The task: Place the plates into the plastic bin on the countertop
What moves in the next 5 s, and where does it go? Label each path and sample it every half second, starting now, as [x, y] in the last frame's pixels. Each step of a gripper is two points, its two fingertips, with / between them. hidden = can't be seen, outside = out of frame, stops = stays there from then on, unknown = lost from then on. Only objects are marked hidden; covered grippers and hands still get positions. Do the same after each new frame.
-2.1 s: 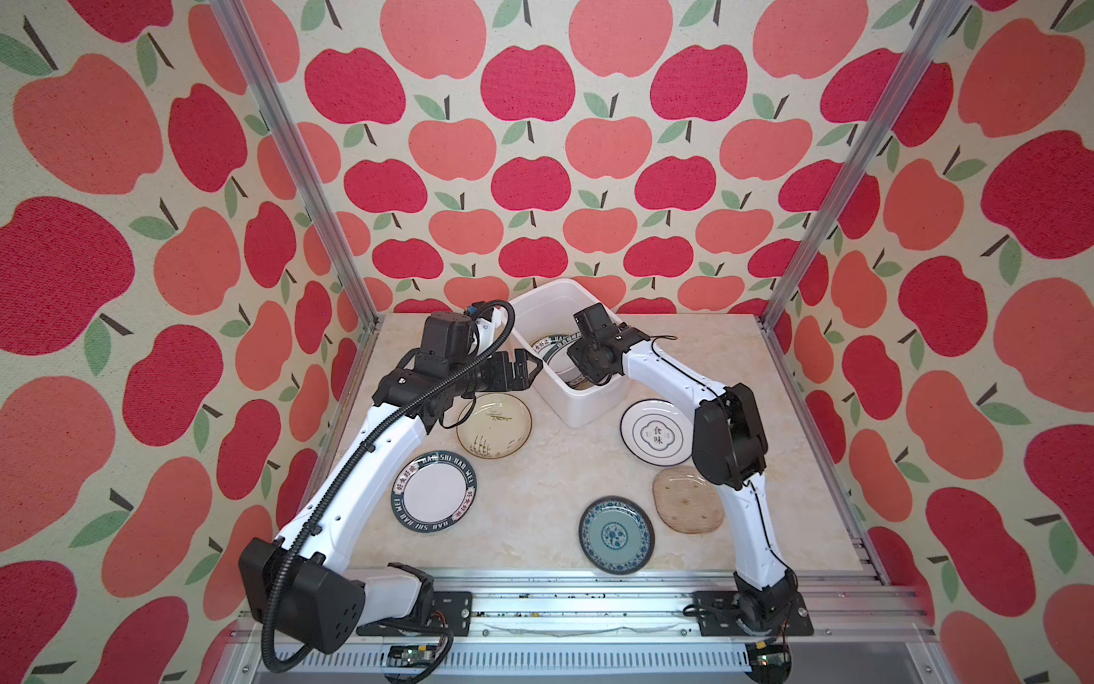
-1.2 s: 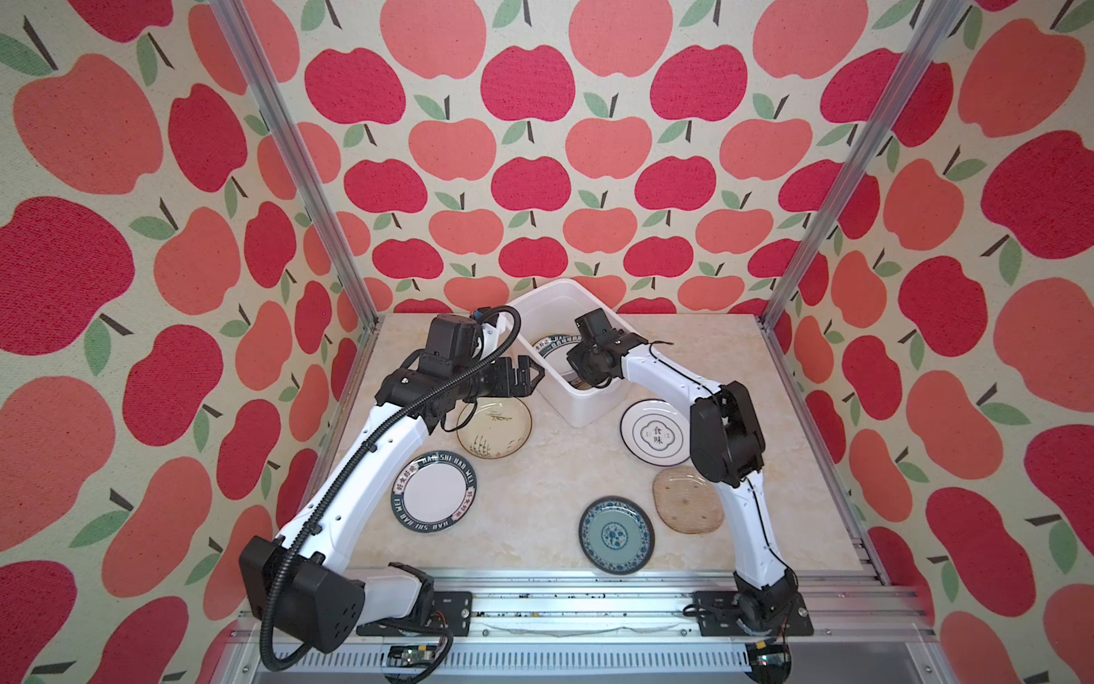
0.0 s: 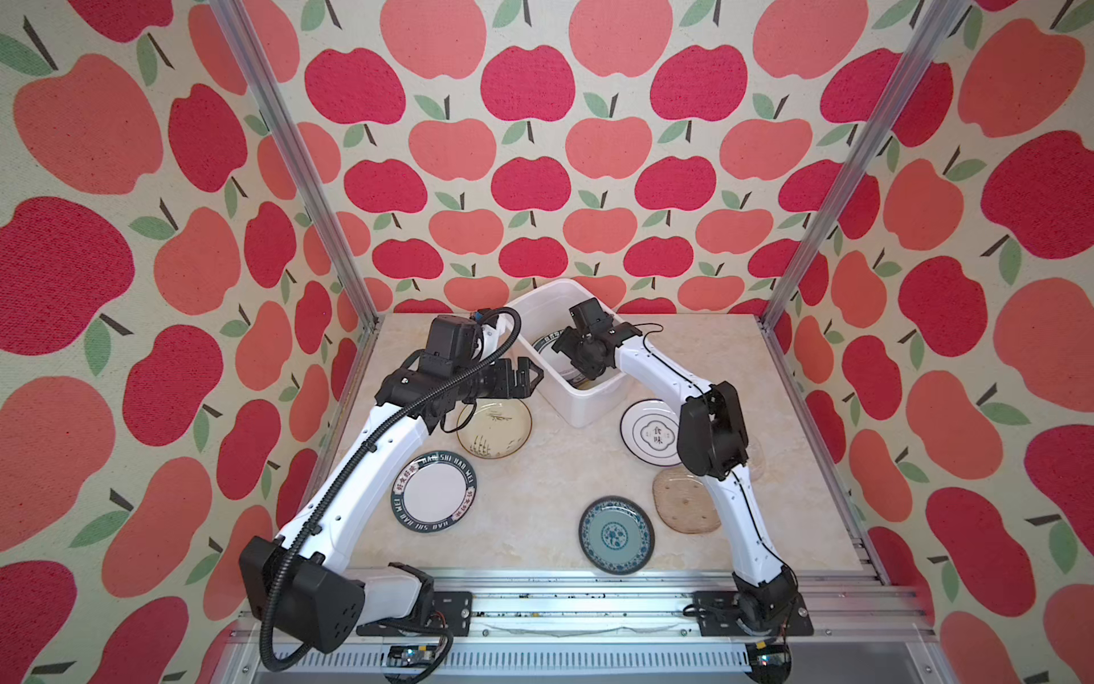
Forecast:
left gripper: [545, 373]/[537, 368] [544, 373]/[535, 368] [542, 373]/[535, 368] [544, 375]/[537, 370] [549, 387]/[541, 382] [510, 420]/[501, 406] [438, 444]/[418, 421] [416, 463]/[396, 446] stops
right gripper: [554, 349]/[576, 374] [556, 352]/[578, 376] [553, 353]/[577, 377] [555, 339]/[577, 362] [565, 309]/[577, 328] [554, 383]/[572, 401] [496, 442]/[516, 457] [472, 461]/[497, 481] [457, 471]/[481, 491] stops

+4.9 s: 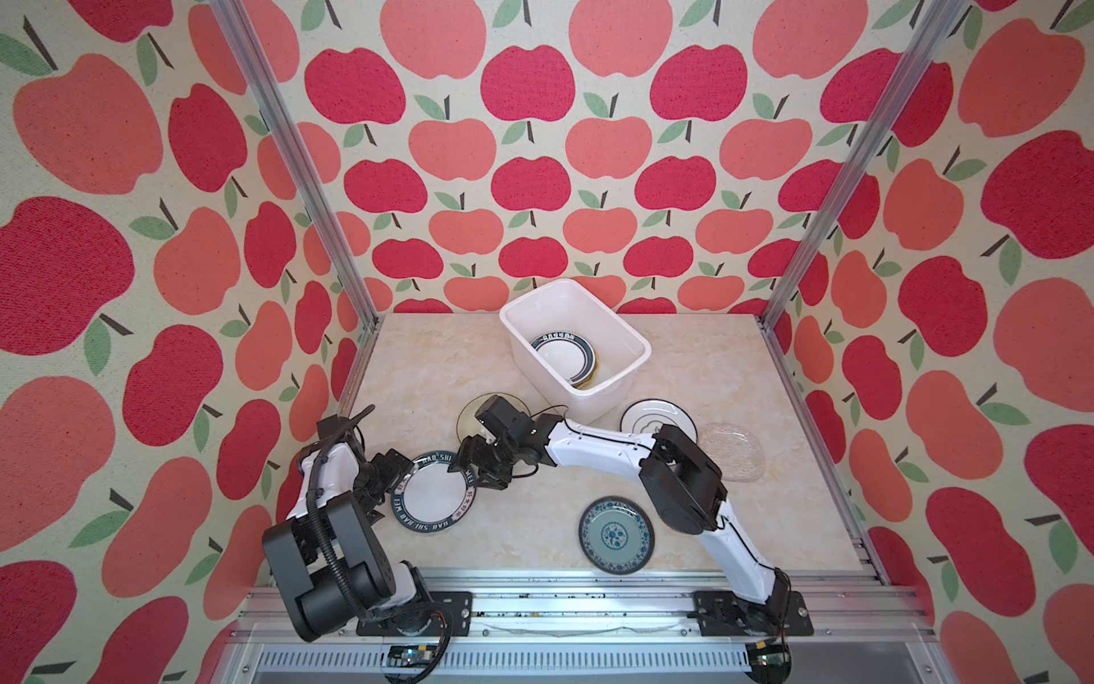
white plate with green lettered rim: [434, 491] [441, 491] [447, 491] [450, 491] [448, 491] [432, 491] [426, 485] [423, 482] [424, 478] [424, 455] [460, 416]
left gripper: [414, 463]/[395, 450] [414, 465]/[395, 451] [415, 464]/[396, 450] [417, 463]/[398, 448] [419, 463]/[400, 448] [421, 465]/[402, 450] [421, 464]/[402, 450] [421, 463]/[402, 450] [423, 462]/[405, 447] [419, 443]/[397, 426] [443, 405]/[421, 390]
right gripper: [450, 467]/[475, 486] [451, 470]/[475, 487] [465, 464]/[488, 481] [470, 463]/[492, 481] [462, 474]/[485, 489] [456, 474]/[475, 486] [453, 471]/[469, 480] [453, 470]/[465, 477] [456, 472]/[465, 477] [455, 451]/[463, 458] [496, 414]/[504, 422]

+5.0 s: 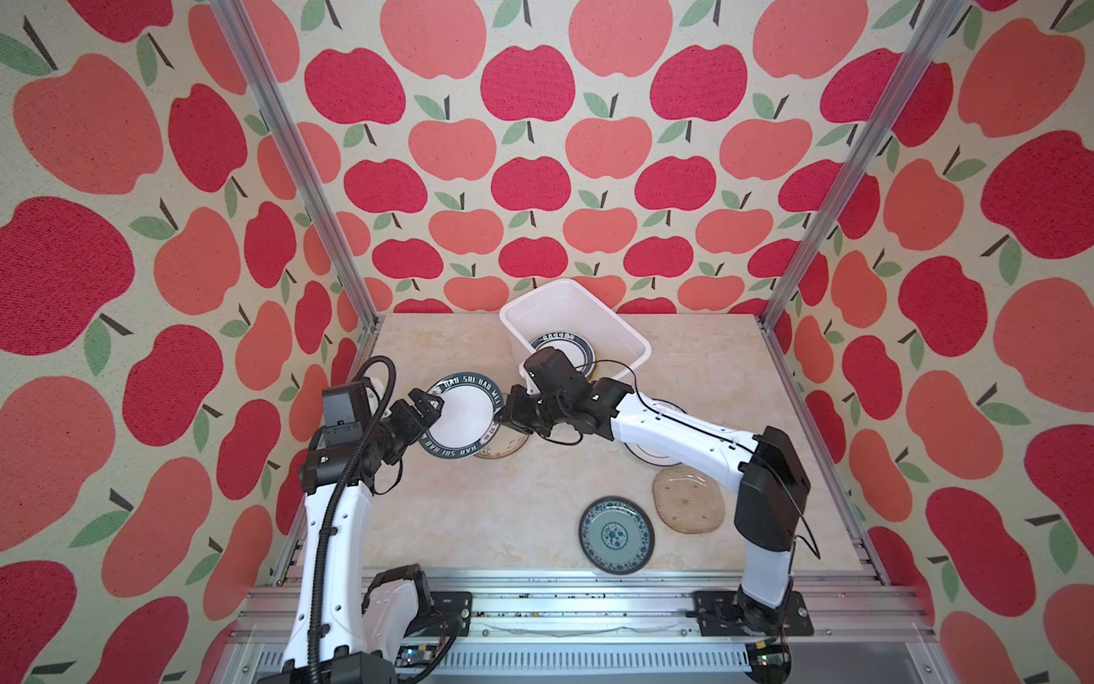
white plate with green lettered rim: [460, 416] [509, 374] [579, 320] [578, 327] [577, 329] [571, 342] [569, 344] [569, 344] [574, 349] [566, 356] [563, 357]
left gripper: [443, 405]/[421, 390] [458, 386]/[427, 376] [533, 385]/[511, 373] [552, 405]/[537, 398] [554, 407]/[540, 400] [555, 414]/[542, 406] [554, 419]/[540, 411] [552, 426]/[538, 417] [548, 434]/[534, 425] [544, 443]/[531, 434] [542, 445]/[529, 436]
right gripper: [496, 414]/[504, 422] [544, 380]/[552, 388] [612, 332]/[619, 340] [602, 335]/[609, 344] [598, 331]/[605, 341] [590, 344]/[596, 352] [586, 345]/[593, 354] stops

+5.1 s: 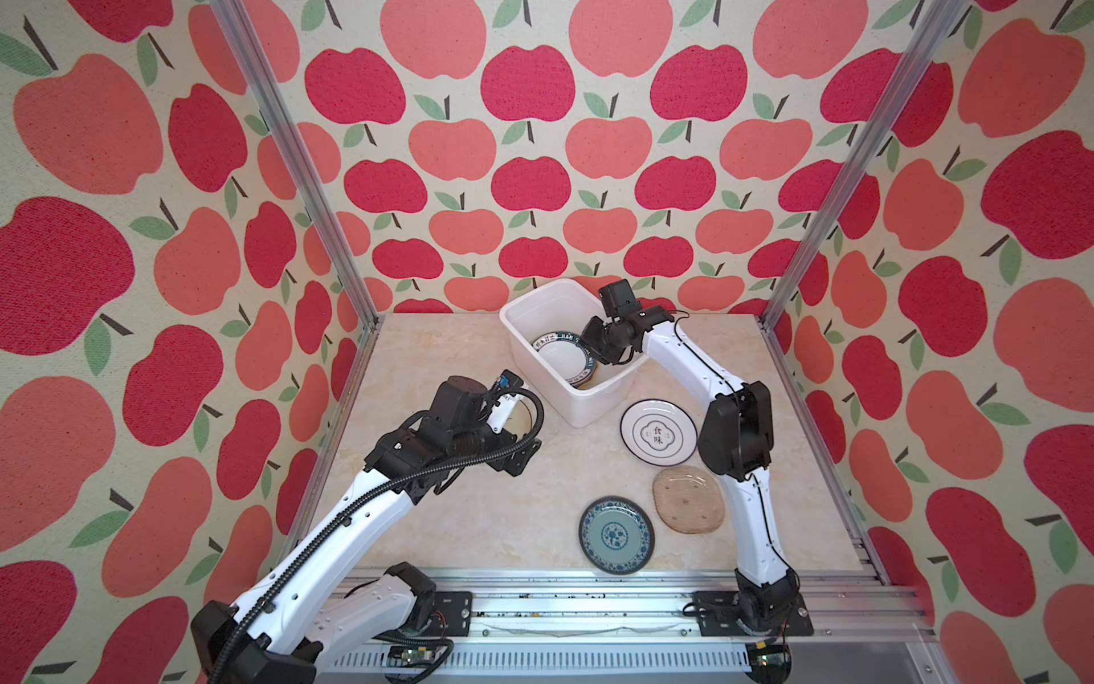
left gripper: [542, 445]/[528, 436] [558, 433]/[545, 423] [593, 431]/[581, 412] [632, 446]/[619, 422] [655, 440]/[643, 420] [657, 438]/[644, 419] [657, 439]/[643, 419] [651, 443]/[639, 421] stops
right gripper: [579, 339]/[593, 357] [598, 342]/[618, 356] [664, 390]/[686, 404] [685, 401]/[708, 414] [679, 401]/[703, 412] [672, 405]/[696, 416] [666, 413]/[689, 424] [660, 417]/[683, 427] stops

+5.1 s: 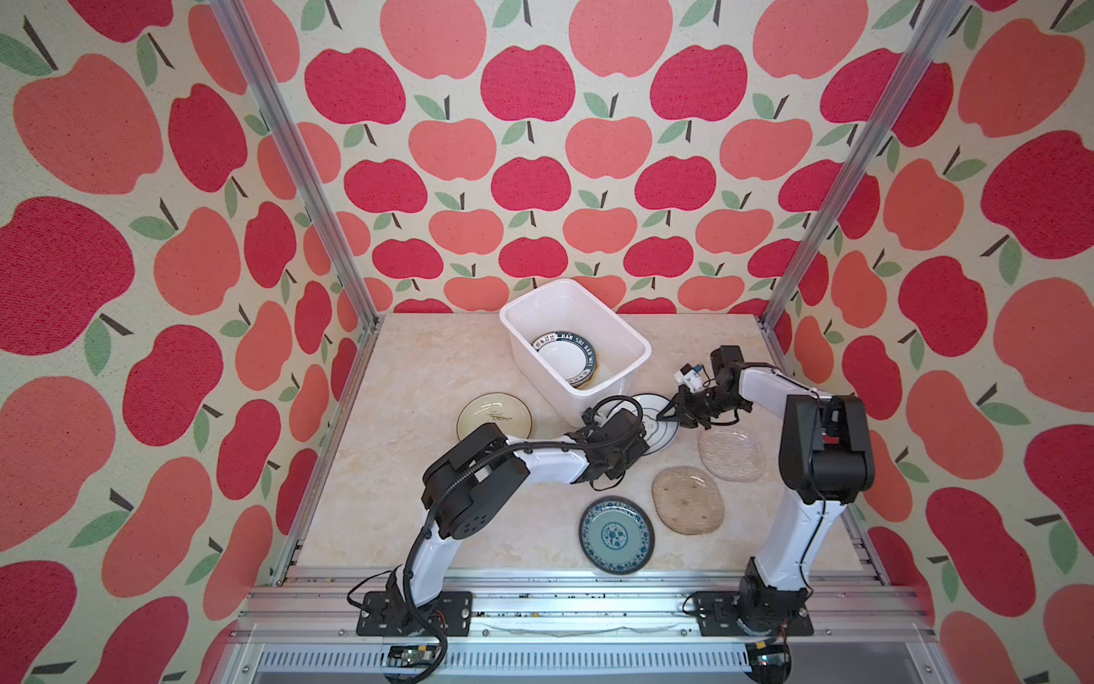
white plate with thin black rim: [644, 426] [650, 422] [673, 421] [708, 404] [730, 378] [673, 352] [626, 330] [588, 311] [573, 328] [565, 340] [563, 347]
left gripper: [650, 446]/[638, 424] [653, 441]/[639, 421] [660, 443]/[644, 424] [680, 438]/[662, 421] [694, 417]/[667, 405] [581, 374]/[560, 374] [532, 365]/[513, 370] [538, 386]/[520, 390] [527, 393]/[507, 397] [519, 397]/[498, 402] [512, 397]/[492, 404]
right gripper: [658, 416]/[677, 422] [665, 416]/[680, 421] [691, 412]/[701, 419] [727, 395]/[737, 402] [754, 374]/[764, 383] [696, 354]/[706, 362] [648, 334]/[656, 343] [609, 315]/[614, 325] [590, 332]/[594, 342] [580, 342]/[583, 352] [576, 346]/[579, 356]

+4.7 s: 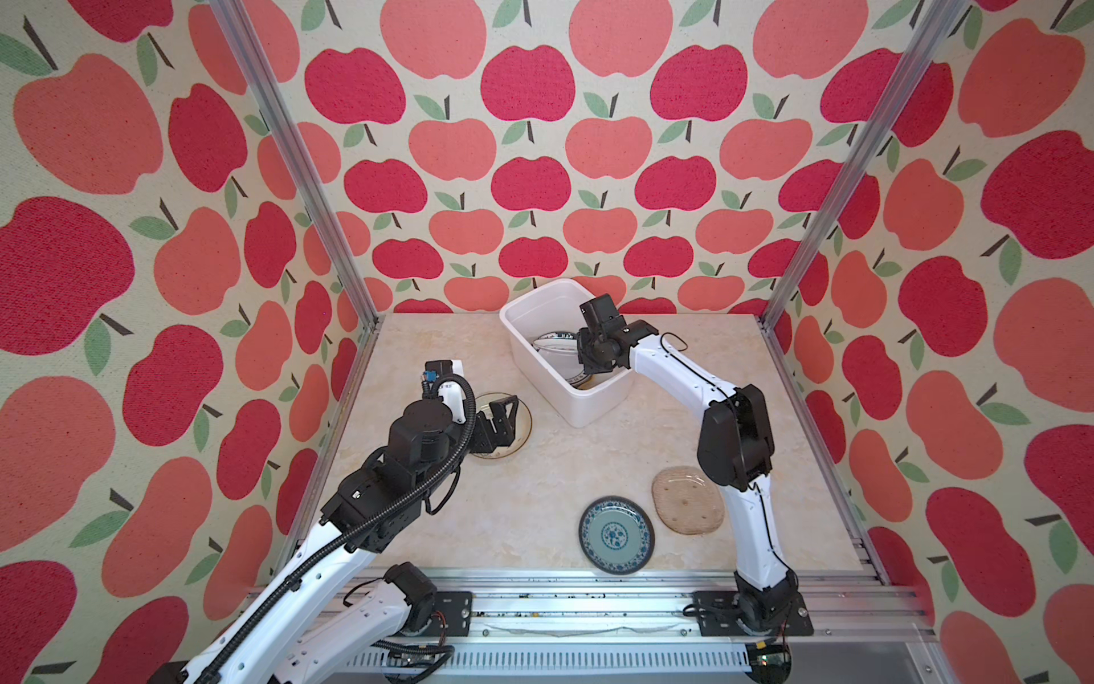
left gripper: [516, 398]/[496, 404] [509, 397]/[489, 404] [503, 399]/[484, 406] [498, 399]/[480, 406] stops
right gripper: [578, 344]/[581, 354] [574, 347]/[578, 357] [572, 346]/[576, 356] [570, 347]/[574, 358] [569, 348]/[574, 362] [568, 347]/[573, 365] [566, 338]/[575, 370] [567, 332]/[583, 372] [568, 337]/[590, 374] [561, 328]/[587, 367] [561, 328]/[588, 368]

